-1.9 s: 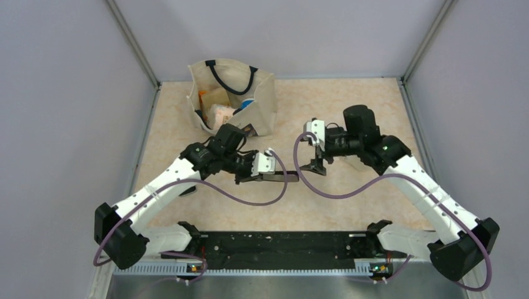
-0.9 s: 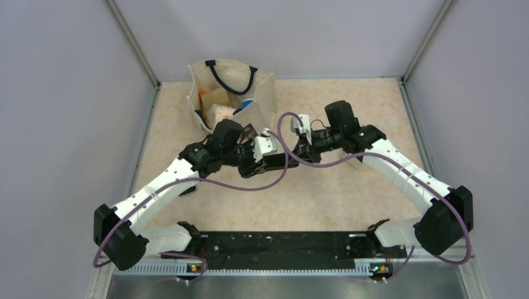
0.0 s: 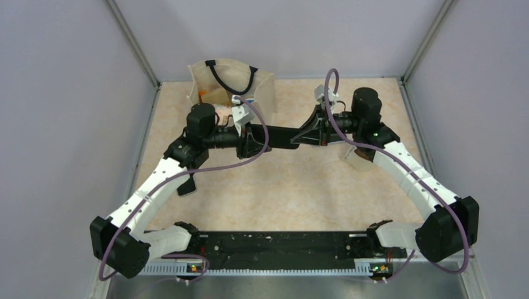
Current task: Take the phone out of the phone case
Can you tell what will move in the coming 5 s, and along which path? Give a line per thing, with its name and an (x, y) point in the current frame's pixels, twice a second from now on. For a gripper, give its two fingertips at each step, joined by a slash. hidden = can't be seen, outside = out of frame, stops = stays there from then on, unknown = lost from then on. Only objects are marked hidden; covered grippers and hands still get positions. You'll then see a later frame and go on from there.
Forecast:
black smartphone: (275, 137) (277, 143) (279, 149) (280, 154) (277, 154) (275, 153) (278, 156) (280, 160) (284, 161) (286, 162) (289, 164)
black phone case: (275, 137) (277, 143) (279, 149) (280, 154) (277, 154) (275, 153) (278, 156) (280, 160) (284, 161) (286, 162) (289, 164)
robot's left gripper: (270, 142)/(271, 147) (271, 147)/(271, 149) (264, 150)/(265, 152) (265, 154)/(266, 157) (264, 148)/(268, 161) (263, 135)/(267, 144) (269, 143)/(269, 144) (274, 147)/(274, 148) (277, 148)/(277, 149) (280, 151)/(280, 150) (282, 153)/(282, 153)
robot's right gripper: (290, 139)/(290, 137) (291, 145)/(290, 142) (285, 159)/(285, 137) (277, 163)/(276, 152) (277, 163)/(277, 162) (281, 161)/(281, 159) (283, 165)/(282, 163) (290, 169)/(290, 167) (294, 168)/(294, 166) (297, 168)/(297, 166) (300, 170)/(300, 168)

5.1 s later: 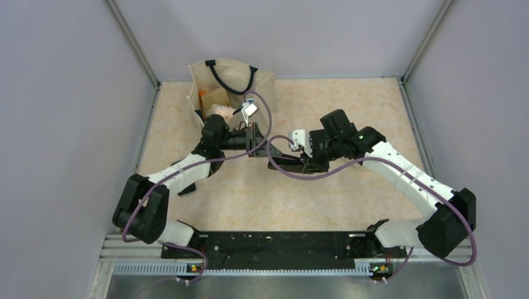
black smartphone: (290, 164) (292, 166) (294, 168) (295, 169) (293, 169) (286, 162) (282, 153) (280, 152) (281, 155) (285, 161) (286, 163)
black phone case: (290, 164) (292, 166) (294, 168) (295, 169) (293, 169) (286, 162) (282, 153) (280, 152) (281, 155) (285, 161) (286, 163)
robot's left gripper: (282, 154)/(282, 154) (284, 157)/(284, 156) (285, 159)/(286, 159) (286, 160)/(287, 160) (286, 160)/(287, 160) (276, 150)/(278, 164) (266, 158)/(266, 178) (266, 158)/(267, 169) (267, 162)/(267, 165) stops
robot's right gripper: (301, 170)/(301, 168) (304, 172)/(304, 170) (305, 174)/(305, 172) (306, 175)/(306, 173) (305, 176)/(304, 174) (295, 171)/(294, 169) (291, 162)/(291, 160) (289, 162)/(289, 160) (289, 163)/(288, 161) (291, 172)/(290, 170) (292, 173)/(291, 171)

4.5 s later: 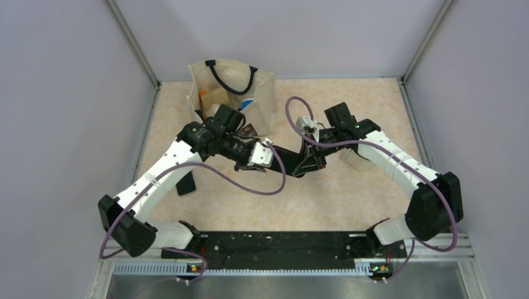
robot's left gripper: (268, 168)/(267, 171) (269, 166)/(268, 169) (269, 167)/(268, 171) (271, 164)/(270, 168) (277, 164)/(277, 167) (272, 159)/(272, 161) (251, 149)/(252, 166) (258, 149)/(261, 162) (259, 149)/(263, 159) (259, 149)/(263, 158) (265, 147)/(269, 156)

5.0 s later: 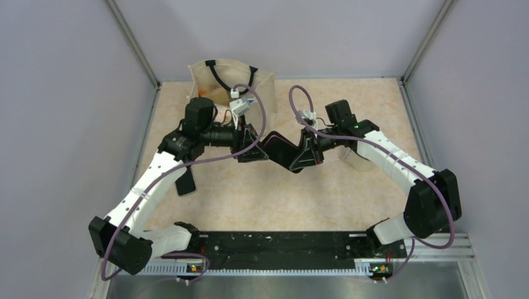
black smartphone: (283, 152) (280, 155) (275, 159) (276, 161) (276, 162) (275, 163) (276, 163) (278, 163) (279, 167) (277, 169) (269, 167)
black phone case: (283, 152) (280, 155) (275, 159) (276, 161) (276, 162) (275, 163) (276, 163) (278, 163) (280, 166) (282, 166) (287, 158)
robot's left gripper: (265, 147)/(269, 156) (277, 152)/(277, 153) (265, 160)/(265, 161) (269, 164)/(269, 165) (271, 164)/(271, 165) stops
robot's right gripper: (289, 167)/(288, 165) (289, 166)/(289, 164) (290, 155)/(289, 143) (285, 145)/(286, 133) (281, 151)/(282, 141) (280, 153)/(280, 142) (280, 153)/(281, 143) (280, 154)/(281, 143) (278, 158)/(279, 148) (278, 160)/(278, 159) (288, 149)/(288, 147)

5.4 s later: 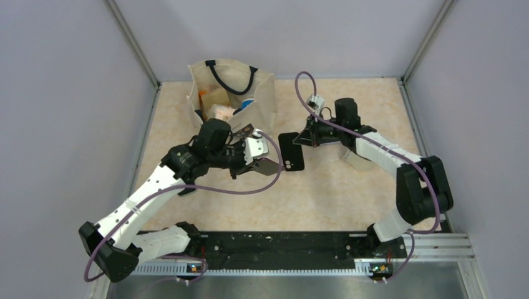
black phone case: (291, 152) (287, 162) stops
robot's left gripper: (258, 166)/(258, 167) (252, 161)/(252, 163) (250, 161)/(251, 162) (247, 162)/(247, 163) (256, 167)/(256, 168) (259, 168)/(259, 169) (250, 155)/(255, 167) (224, 144)/(235, 156) stops
robot's right gripper: (294, 141)/(294, 140) (288, 152)/(289, 152) (285, 147)/(292, 145) (287, 146)/(293, 136) (273, 171)/(272, 156) (267, 174)/(266, 173) (265, 172)/(265, 172) (260, 169)/(261, 168) (258, 165)/(258, 165) stops

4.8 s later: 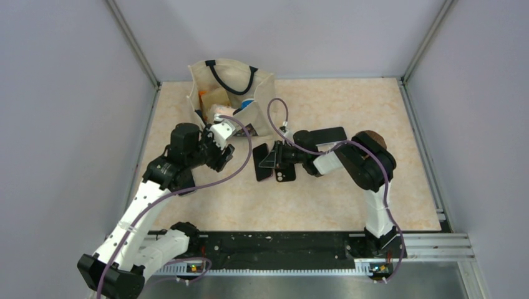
phone with lavender rim: (328, 135) (328, 135) (328, 135) (328, 135) (328, 135) (328, 135) (328, 135) (328, 135) (328, 139) (328, 149) (329, 154)
robot's right gripper: (259, 165)/(262, 165) (256, 165)/(262, 166) (259, 166)/(267, 165) (260, 162)/(270, 159) (270, 144)/(286, 135) (308, 122)/(329, 115) (317, 118)/(336, 111) (318, 128)/(336, 123) (318, 133)/(335, 128) (319, 146)/(335, 140) (324, 157)/(336, 144)

